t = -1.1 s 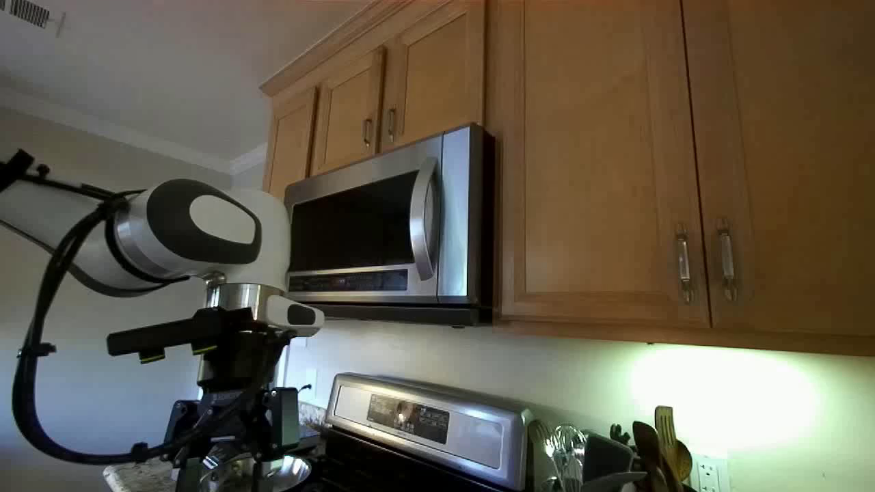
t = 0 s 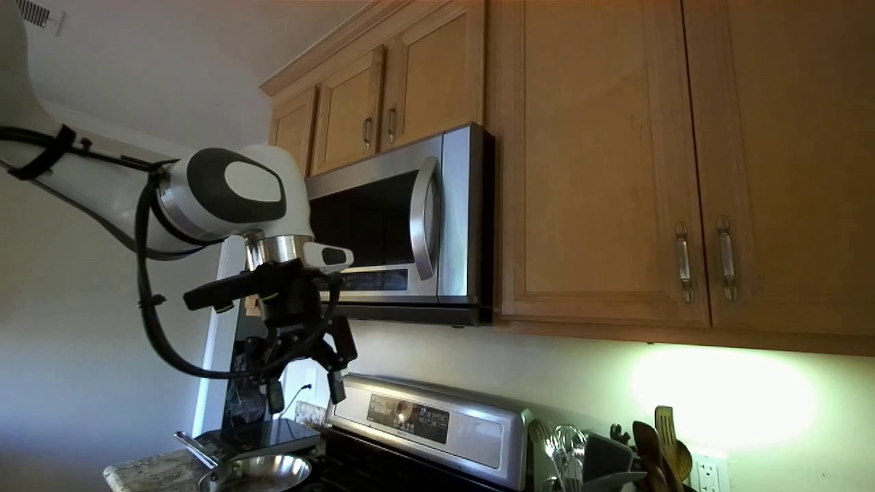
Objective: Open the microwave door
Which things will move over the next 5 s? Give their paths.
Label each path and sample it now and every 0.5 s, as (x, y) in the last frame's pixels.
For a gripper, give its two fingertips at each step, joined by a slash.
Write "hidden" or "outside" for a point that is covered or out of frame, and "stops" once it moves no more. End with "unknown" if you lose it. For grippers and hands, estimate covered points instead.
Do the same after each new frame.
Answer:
stainless steel microwave door: (355, 230) (355, 230) (355, 230) (355, 230) (355, 230) (355, 230) (355, 230) (355, 230) (352, 228) (333, 223) (314, 217)
black two-finger robot gripper: (276, 411)/(338, 400) (310, 368)/(365, 356) (337, 333)/(385, 320) (361, 297)/(404, 285) (384, 257)/(419, 243) (394, 243)/(424, 230) (400, 239)/(426, 229) (406, 235)/(428, 228) (401, 232)/(421, 227) (364, 235)/(383, 231) (319, 253)/(342, 247)

